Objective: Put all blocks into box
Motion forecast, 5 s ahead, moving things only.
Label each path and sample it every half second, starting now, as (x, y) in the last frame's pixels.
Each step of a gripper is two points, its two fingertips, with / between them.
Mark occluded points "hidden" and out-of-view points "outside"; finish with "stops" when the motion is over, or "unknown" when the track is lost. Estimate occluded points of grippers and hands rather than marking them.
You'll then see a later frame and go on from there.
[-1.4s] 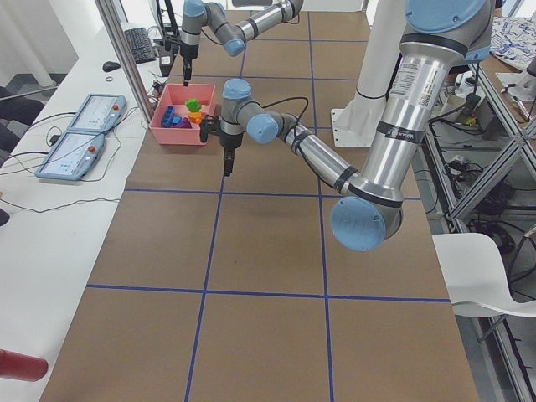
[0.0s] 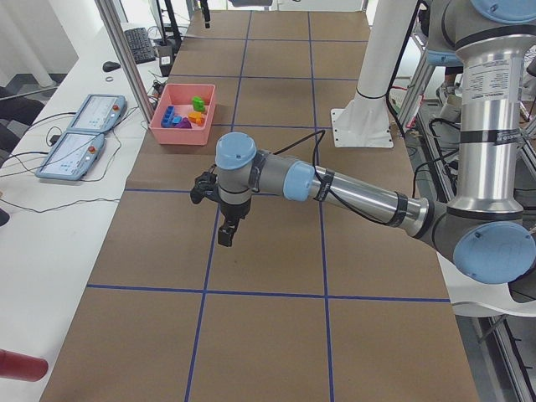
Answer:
robot's left gripper: (228, 244)/(241, 219) (236, 264)/(247, 236) (241, 270)/(251, 242) (243, 273)/(252, 245) (243, 276)/(252, 248) (242, 278)/(252, 249) (244, 279)/(252, 251) (245, 286)/(253, 257) stops
robot's right gripper: (208, 30)/(206, 20) (219, 26)/(216, 17) (233, 21)/(232, 14) (242, 6)/(244, 2) (259, 5)/(260, 0) (264, 5)/outside (264, 8)/(265, 2) stops

